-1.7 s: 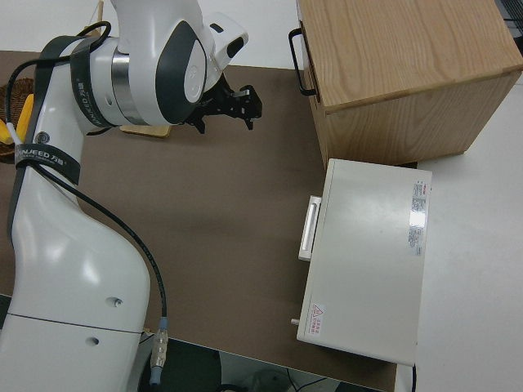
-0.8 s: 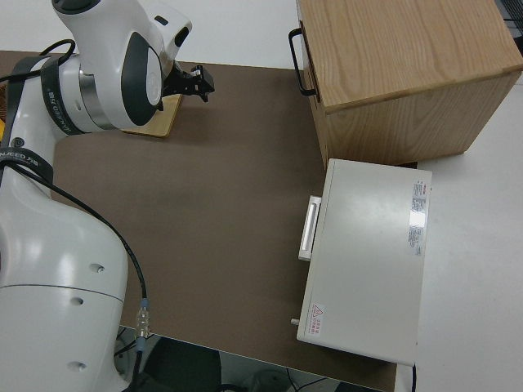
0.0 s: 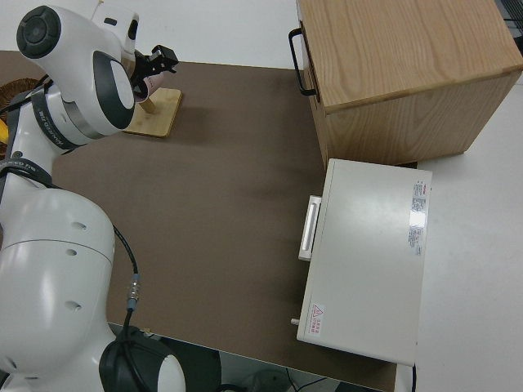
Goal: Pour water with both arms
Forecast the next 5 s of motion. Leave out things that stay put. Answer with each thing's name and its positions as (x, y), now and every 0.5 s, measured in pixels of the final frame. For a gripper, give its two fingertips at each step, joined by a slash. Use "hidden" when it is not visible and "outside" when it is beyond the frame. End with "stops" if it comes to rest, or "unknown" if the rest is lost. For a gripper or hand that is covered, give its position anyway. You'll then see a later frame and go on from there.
robot's right gripper: (172, 70)/(140, 90) (167, 69)/(141, 93) (158, 65)/(134, 89) (159, 63)/(137, 87) (156, 58)/(135, 83) (157, 61)/(139, 82) (160, 62)/(144, 81) (157, 64)/(144, 79) (154, 65)/(143, 79) (153, 69)/(146, 76) (151, 70)/(146, 76)

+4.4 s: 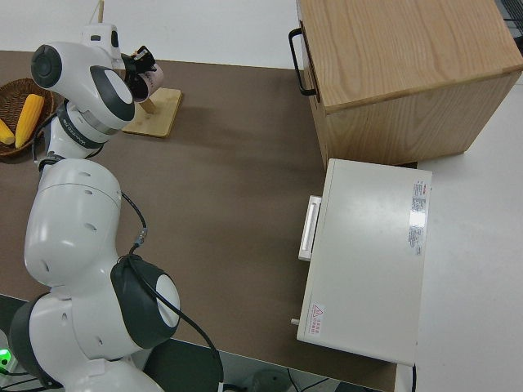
pink mug: (145, 83) (145, 83) (145, 83) (145, 83) (144, 83) (144, 83) (144, 83) (145, 83) (145, 83) (150, 83) (155, 84)
robot's right gripper: (153, 68)/(146, 77) (151, 70)/(146, 76) (150, 72)/(147, 75) (151, 72)/(148, 75) (151, 72)/(149, 74) (151, 72)/(150, 74) (149, 69)/(147, 71) (150, 69)/(148, 71) (151, 70)/(149, 72) (154, 70)/(152, 72) (161, 71)/(158, 73)

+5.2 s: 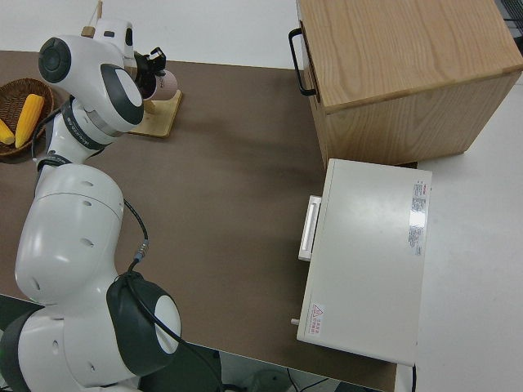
pink mug: (158, 85) (172, 90) (187, 95) (196, 99) hidden hidden hidden (51, 133) (50, 133) (47, 135) (43, 139)
robot's right gripper: (162, 72)/(160, 74) (168, 74)/(166, 76) (187, 77)/(184, 79) (208, 89)/(207, 91) (196, 116)/(194, 117) (143, 130)/(141, 129) (85, 149)/(83, 148) (65, 146)/(63, 145) (55, 140)/(53, 139) (66, 138)/(65, 137) (60, 136)/(58, 134)

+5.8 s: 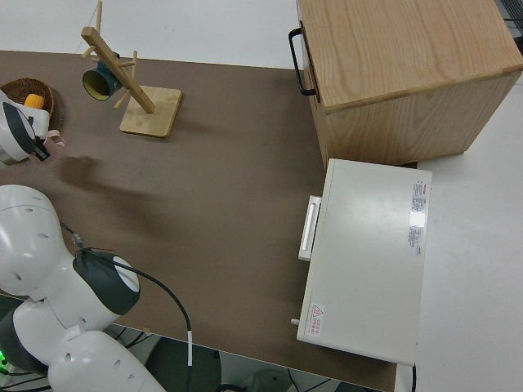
pink mug: (37, 145) (40, 151) (43, 157) (46, 163) (46, 163) (46, 163) (46, 163) hidden hidden hidden hidden
robot's left gripper: outside outside outside outside outside outside outside outside (8, 179)/outside (13, 185)/outside (11, 190)/outside
robot's right gripper: (46, 154)/(45, 153) (56, 164)/(54, 162) (62, 169)/(47, 155) (62, 169)/(42, 149) (60, 152)/(37, 132) (114, 115)/(81, 111) (195, 101)/(156, 107) (240, 119)/(198, 123) (239, 117)/(195, 121) (252, 131)/(207, 132) (247, 126)/(202, 128)

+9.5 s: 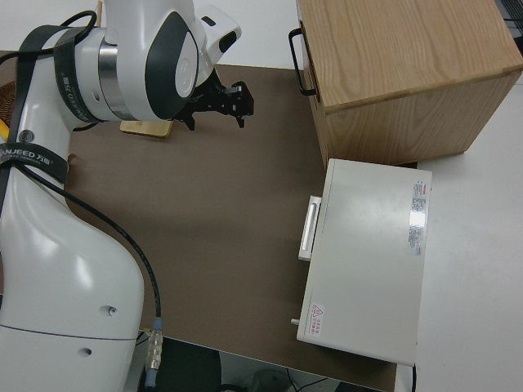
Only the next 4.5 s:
robot's left gripper: (9, 188)/outside (8, 188)/outside (8, 188)/outside (11, 184)/outside (12, 188)/outside (1, 171)/outside outside outside outside outside

